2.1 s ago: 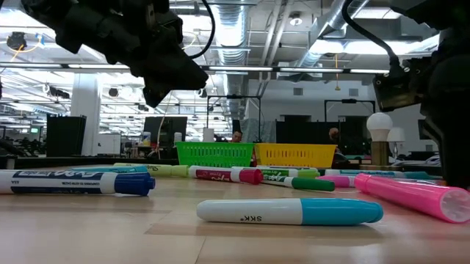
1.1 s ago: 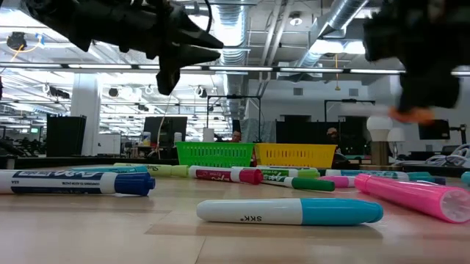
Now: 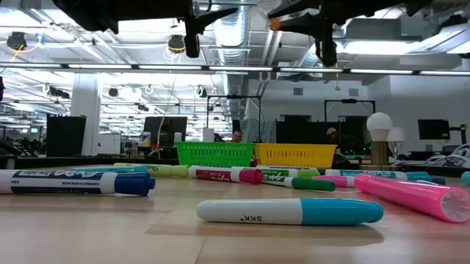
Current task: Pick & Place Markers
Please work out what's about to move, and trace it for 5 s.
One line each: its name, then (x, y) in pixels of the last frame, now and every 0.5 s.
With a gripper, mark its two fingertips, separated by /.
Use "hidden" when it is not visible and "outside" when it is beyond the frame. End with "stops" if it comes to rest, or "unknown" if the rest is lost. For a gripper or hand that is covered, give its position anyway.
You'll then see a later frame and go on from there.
orange-capped marker: (268, 18) (265, 12) (265, 7) (264, 7) (265, 9) (264, 25) (258, 46) (236, 83) (216, 111) (214, 125) (218, 140)
robot's left gripper: (240, 7)/outside (247, 12)/outside (265, 14)/outside (273, 14)/outside (273, 6)/(274, 1) (271, 24)/(271, 20) (266, 36)/(266, 33) (250, 73)/(252, 71) (222, 107)/(223, 107) (227, 126)/(228, 126) (231, 141)/(232, 141)
robot's right gripper: (269, 21)/(270, 28) (265, 12)/(265, 19) (264, 7)/(265, 14) (264, 7)/(265, 15) (264, 5)/(265, 13) (268, 11)/(269, 19) outside/(275, 20) (314, 65)/(316, 87) (310, 62)/(312, 84) (304, 54)/(306, 77) (304, 54)/(306, 78)

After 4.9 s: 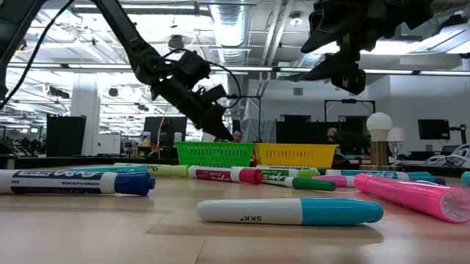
red Expo marker: (225, 175) (225, 175) (225, 175) (225, 175) (225, 175) (225, 175) (225, 175) (225, 175) (225, 175) (225, 175) (211, 175)
robot's left gripper: (232, 138)/(233, 139) (231, 141)/(233, 142) (231, 97)/(234, 96) (214, 24)/(214, 14) (189, 4)/outside (174, 47)/(179, 25) (204, 60)/(204, 44) (241, 96)/(241, 85) (230, 134)/(229, 130) (226, 149)/(224, 148) (219, 174)/(217, 176)
robot's right gripper: (304, 54)/(306, 78) (304, 54)/(306, 78) (304, 54)/(306, 78) (306, 56)/(306, 78) (311, 61)/(308, 81) (319, 71)/(314, 89) (322, 75)/(317, 92) (334, 85)/(328, 100) (344, 80)/(336, 97) (342, 79)/(335, 96) (339, 76)/(331, 94)

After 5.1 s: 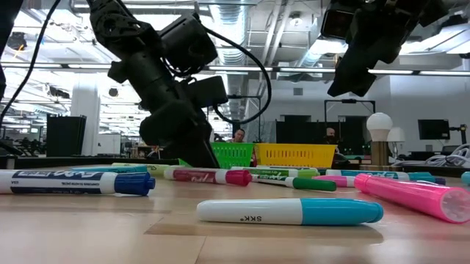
pink-capped white marker: hidden hidden hidden hidden hidden (223, 101) (218, 37) (213, 47) (217, 80) (223, 116) (224, 132)
robot's left gripper: (219, 175)/(217, 178) (219, 175)/(217, 178) (219, 175)/(217, 178) (218, 176)/(218, 176) (219, 172)/(218, 173) (226, 82)/(226, 81) (220, 38)/(221, 36) (212, 49)/(214, 48) (221, 70)/(222, 70) (223, 121)/(224, 121) (224, 132)/(225, 132)

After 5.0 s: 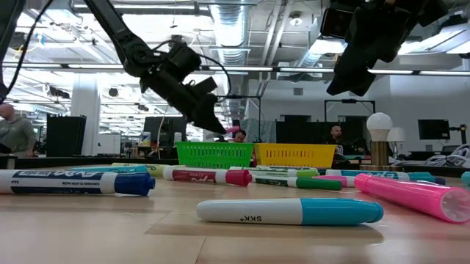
robot's left gripper: (224, 132)/(225, 132) (226, 145)/(228, 145) (221, 150)/(223, 150) (221, 151)/(223, 151) (225, 128)/(230, 127) (235, 33)/(238, 22) (215, 28)/(214, 12) (202, 49)/(201, 34) stops
robot's right gripper: (337, 74)/(330, 92) (334, 70)/(327, 89) (335, 70)/(327, 89) (335, 70)/(328, 89) (335, 70)/(328, 89) (335, 70)/(328, 89) (375, 84)/(359, 101) (430, 60)/(414, 92) (444, 41)/(444, 78) (401, 55)/(414, 86) (408, 110)/(431, 122)

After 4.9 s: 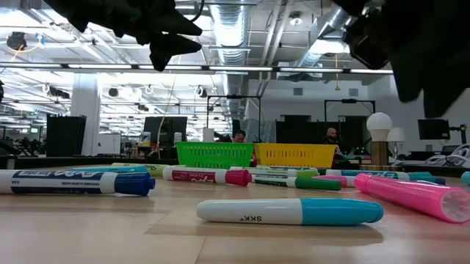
purple-capped white marker: hidden hidden hidden hidden hidden hidden hidden hidden hidden (320, 127) (242, 68)
robot's left gripper: (202, 48)/(201, 34) (202, 47)/(201, 33) (202, 47)/(201, 34) (203, 46)/(201, 32) (203, 45)/(202, 31) (203, 44)/(202, 30) (204, 43)/(202, 29) (204, 42)/(203, 28) (205, 42)/(203, 27) (204, 41)/(203, 26) (194, 26)/(190, 9)
robot's right gripper: (412, 101)/(433, 115) (413, 153)/(437, 160) (417, 158)/(439, 163) (428, 192)/(452, 195) (417, 201)/(439, 203) (412, 201)/(426, 201) (408, 200)/(418, 200) (380, 188)/(388, 188) (366, 176)/(374, 177) (295, 128)/(302, 131) (234, 69)/(239, 72)

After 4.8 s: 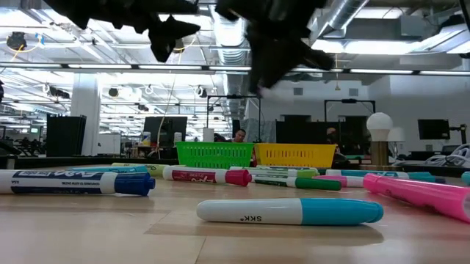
purple-capped white marker: (263, 92) (210, 31) (198, 12) (195, 4) (196, 4) (196, 4) (197, 6) (202, 27) (224, 73) (227, 127) (224, 139)
translucent pink highlighter: (427, 197) (410, 197) (421, 197) stops
robot's left gripper: (201, 29)/(197, 12) (189, 23)/(184, 6) (189, 21)/(185, 3) (193, 7)/outside (195, 6)/outside outside (194, 7)/(193, 3) (200, 31)/(200, 28) (230, 83)/(231, 81) (226, 137)/(227, 136) (220, 148)/(220, 148)
robot's right gripper: (254, 93)/(260, 96) (204, 25)/(209, 30) outside outside outside outside outside/(201, 7) (280, 48)/(285, 51) (329, 64)/(331, 64) (350, 48)/(353, 52) (347, 54)/(350, 60)

